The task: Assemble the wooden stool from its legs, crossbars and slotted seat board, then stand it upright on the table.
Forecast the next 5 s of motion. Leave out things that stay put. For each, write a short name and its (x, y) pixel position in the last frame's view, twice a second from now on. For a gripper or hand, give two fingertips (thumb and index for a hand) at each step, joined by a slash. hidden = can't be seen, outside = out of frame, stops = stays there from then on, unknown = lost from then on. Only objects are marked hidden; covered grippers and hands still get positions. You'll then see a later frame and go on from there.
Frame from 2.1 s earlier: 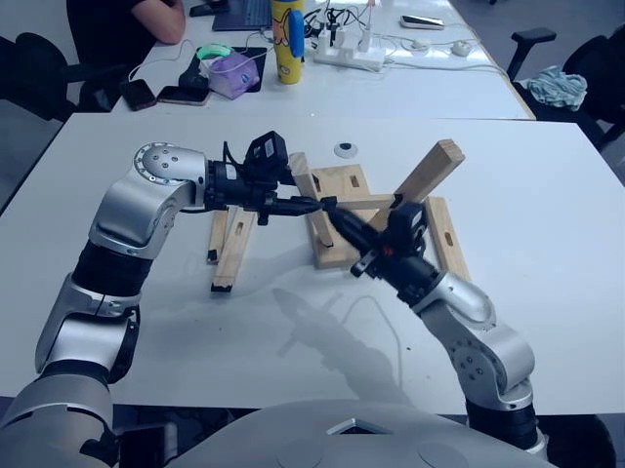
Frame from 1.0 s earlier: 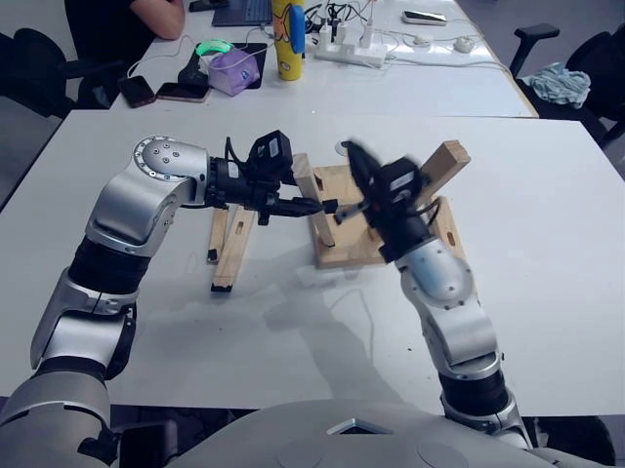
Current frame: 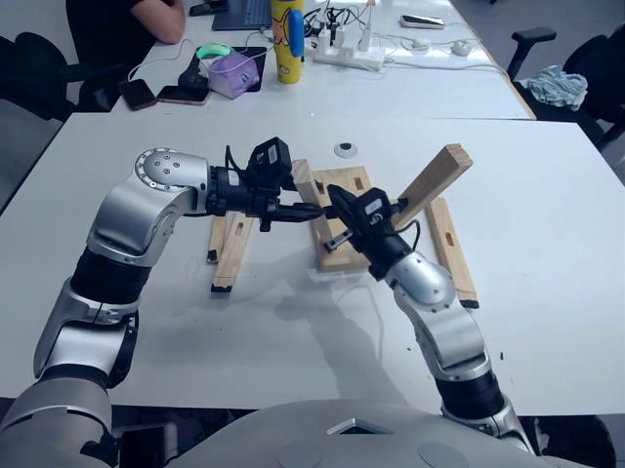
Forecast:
slotted wooden seat board: (353, 216) (351, 216) (355, 216) (351, 216) (349, 215) (349, 215) (349, 214) (349, 214) (349, 214) (338, 209) (332, 201)
wooden stool leg: (316, 205) (315, 202) (321, 201) (315, 202) (313, 202) (313, 202) (312, 202) (312, 202) (312, 202) (300, 196) (292, 185)
wooden stool leg: (421, 193) (419, 193) (426, 195) (420, 193) (418, 192) (417, 191) (417, 191) (417, 191) (417, 191) (404, 184) (396, 174)
short wooden crossbar with black ends: (366, 209) (365, 207) (371, 207) (366, 206) (364, 206) (363, 206) (363, 206) (363, 206) (363, 206) (350, 199) (342, 189)
black smartphone: (138, 94) (135, 95) (136, 90) (115, 50) hidden hidden hidden hidden hidden hidden hidden
left gripper: (323, 189)/(325, 212) (322, 185)/(324, 209) (328, 185)/(330, 208) (322, 182)/(326, 207) outside outside outside outside (329, 81)/(341, 79) (246, 116)/(256, 113) (205, 150)/(212, 147)
right gripper: (328, 188)/(332, 184) (344, 237)/(348, 234) (352, 239)/(356, 236) (347, 236)/(352, 233) (344, 234)/(348, 231) (341, 231)/(346, 228) (340, 230)/(345, 227) (339, 230)/(344, 227) (339, 229)/(344, 226) (331, 223)/(336, 220) (337, 225)/(342, 222)
hand on the left: outside (22, 68)/(21, 78) (24, 94)/(21, 105) (80, 39)/(104, 60) outside outside outside outside outside outside outside
hand on the right: outside outside (119, 90)/(148, 78) (90, 31)/(107, 37) outside outside outside outside outside outside outside

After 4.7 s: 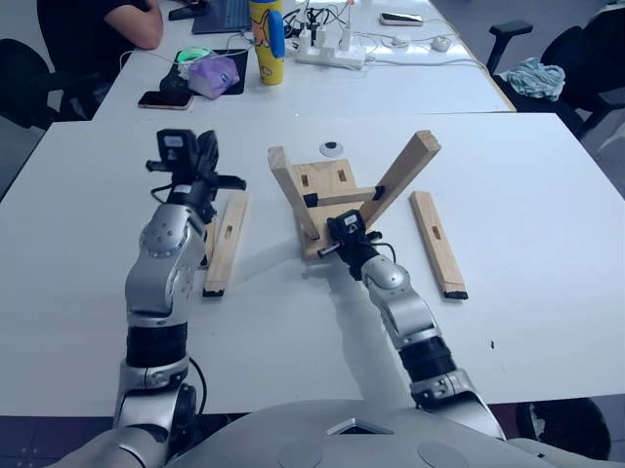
slotted wooden seat board: (333, 207) (331, 197) (330, 190) (331, 190) (332, 189) (328, 189) (329, 187) (334, 188) stops
wooden stool leg: (294, 193) (291, 179) (288, 171) (290, 169) (294, 162) (287, 161) (280, 161) (279, 161) (288, 162) stops
wooden stool leg: (397, 180) (394, 170) (393, 163) (394, 160) (396, 151) (390, 155) (383, 156) (382, 160) (391, 169) stops
short wooden crossbar with black ends: (344, 196) (341, 184) (339, 177) (340, 175) (344, 167) (338, 169) (330, 169) (329, 171) (338, 176) stops
wooden stool leg: (438, 244) (445, 244) (449, 245) (449, 245) hidden hidden hidden (451, 246) stops
left gripper: (205, 134)/(213, 131) (204, 160)/(211, 158) (200, 154)/(205, 152) (223, 134)/(228, 133) (271, 137)/(275, 136) (257, 123)/(261, 122) (239, 116)/(244, 115) (234, 118)/(239, 117) (251, 118)/(256, 117) (255, 119)/(260, 118) outside
right gripper: (327, 220)/(332, 217) (344, 228)/(348, 225) (420, 183)/(425, 181) (439, 130)/(445, 129) (416, 140)/(422, 138) (417, 136)/(423, 134) (404, 171)/(409, 169) (375, 233)/(380, 231) (362, 239)/(367, 236) (343, 222)/(347, 219) (329, 213)/(333, 210)

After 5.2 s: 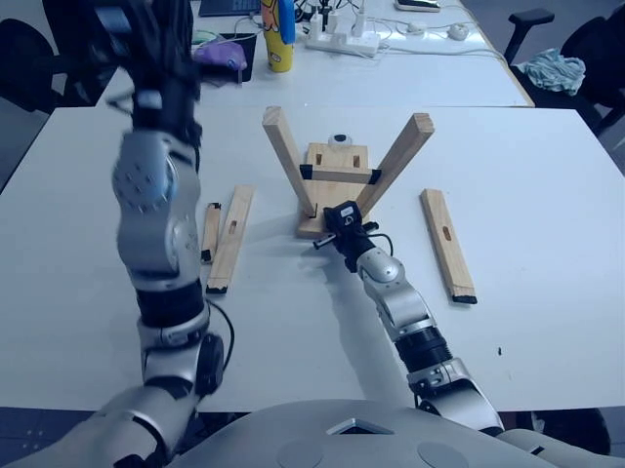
slotted wooden seat board: (335, 190) (333, 190) (333, 190) (332, 192) (331, 193) (330, 189) (332, 190) (335, 200) (339, 210) (346, 222) (353, 234)
wooden stool leg: (290, 162) (287, 162) (287, 162) (291, 167) (293, 171) (290, 168) (290, 165) (283, 152) (275, 139) (290, 141) (306, 142)
wooden stool leg: (393, 166) (390, 165) (390, 165) (392, 164) (393, 163) (392, 160) (389, 163) (358, 181) (327, 198) (316, 205) (306, 213)
short wooden crossbar with black ends: (341, 175) (338, 175) (338, 175) (341, 176) (342, 177) (340, 175) (339, 175) (320, 175) (301, 175) (306, 175) (311, 175)
left gripper: outside outside (292, 49)/(303, 48) (237, 48)/(247, 47) (205, 81)/(213, 80) (261, 221)/(265, 223) (303, 238)/(306, 242) (294, 236)/(296, 240) (284, 233)/(287, 237) (289, 252)/(291, 255) (294, 270)/(294, 273)
right gripper: (323, 210)/(328, 207) (321, 209)/(326, 207) (320, 209)/(325, 206) (325, 215)/(330, 212) (340, 220)/(345, 217) (386, 214)/(390, 211) (376, 191)/(380, 187) (354, 207)/(358, 201) (332, 222)/(335, 215) (355, 208)/(358, 202) (378, 193)/(380, 189)

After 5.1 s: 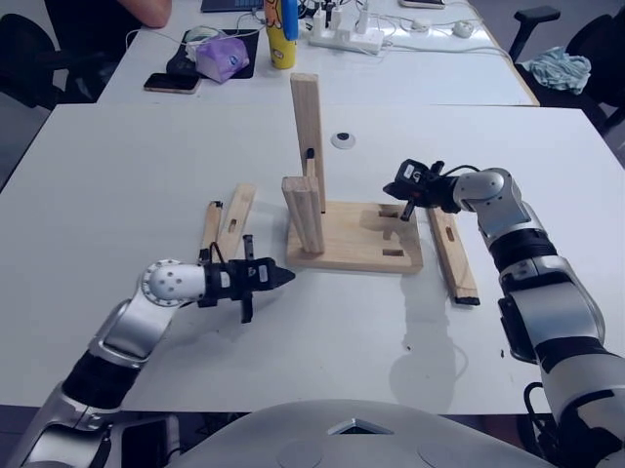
slotted wooden seat board: (355, 236) (354, 245) (345, 232) (331, 226) (326, 224) stops
wooden stool leg: (309, 142) (339, 137) (374, 126) (385, 129) stops
wooden stool leg: (304, 214) (294, 194) (291, 148) (294, 131) (298, 125) stops
short wooden crossbar with black ends: (311, 175) (320, 173) (334, 147) (339, 140) stops
short wooden crossbar with black ends: (211, 231) (211, 231) (209, 232) (209, 232) (210, 231) (210, 231) (210, 231) (199, 230) (197, 229) (199, 182) (280, 195)
left gripper: (295, 274)/(295, 277) (299, 254)/(300, 258) (303, 220)/(305, 224) (303, 195)/(307, 199) (263, 175)/(269, 178) (186, 186)/(198, 187) (195, 230)/(216, 229) (188, 230)/(205, 230) (187, 229)/(204, 229) (188, 183)/(206, 192) (270, 197)/(287, 206)
right gripper: (383, 190)/(385, 186) (384, 217)/(386, 213) (380, 224)/(381, 220) (367, 230)/(368, 226) (364, 223)/(366, 219) (354, 210)/(357, 207) (325, 208)/(329, 204) (327, 206)/(331, 202) (314, 204)/(328, 195) (304, 194)/(317, 190) (315, 168)/(321, 169)

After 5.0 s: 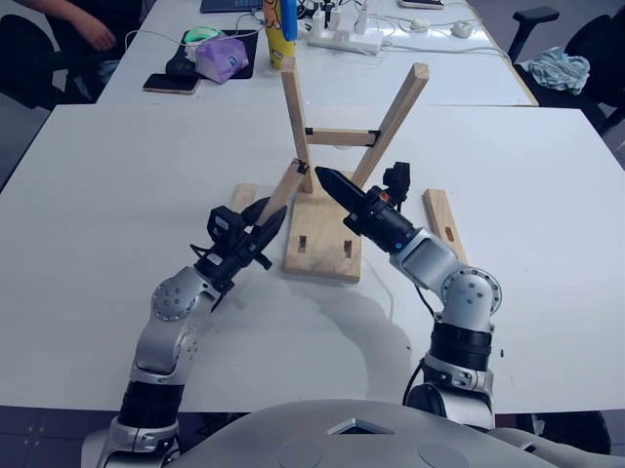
short wooden crossbar with black ends: (280, 195) (296, 211) (295, 212) (295, 213) (297, 214) (313, 220) (385, 210) (456, 200) (468, 202) (464, 207) (460, 208)
left gripper: (270, 197)/(287, 206) (287, 208)/(303, 218) (288, 209)/(304, 219) (289, 210)/(305, 219) (291, 210)/(306, 219) (282, 188)/(308, 204) (281, 197)/(306, 211) (280, 205)/(305, 219) (280, 207)/(305, 221) stops
right gripper: (315, 168)/(321, 169) (311, 174)/(316, 175) (310, 176)/(316, 176) (310, 178)/(316, 176) (311, 178)/(317, 176) (327, 186)/(333, 183) (405, 177)/(413, 173) (483, 168)/(493, 163) (491, 172)/(501, 167) (481, 179)/(492, 174) (468, 188)/(483, 184)
hand on the left: (113, 37)/(112, 47) (101, 46)/(110, 58) stops

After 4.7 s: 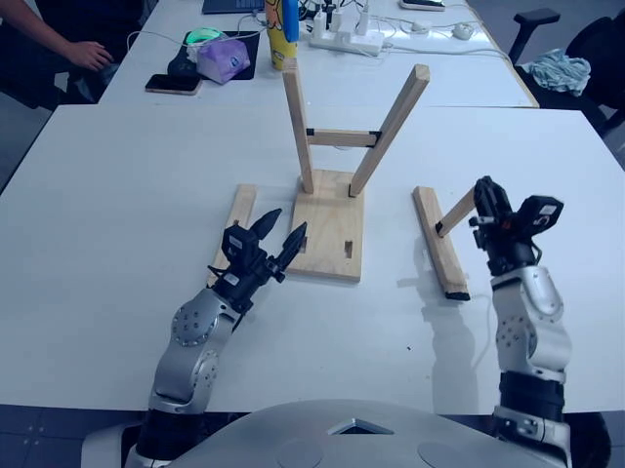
right gripper: (478, 182)/(488, 176) (462, 192)/(480, 189) (447, 202)/(471, 201) (440, 197)/(467, 198) (469, 134)/(485, 134) (483, 107)/(493, 107) (476, 134)/(487, 134) (473, 130)/(484, 131) (500, 166)/(510, 165) (484, 224)/(501, 219) (440, 245)/(468, 239)

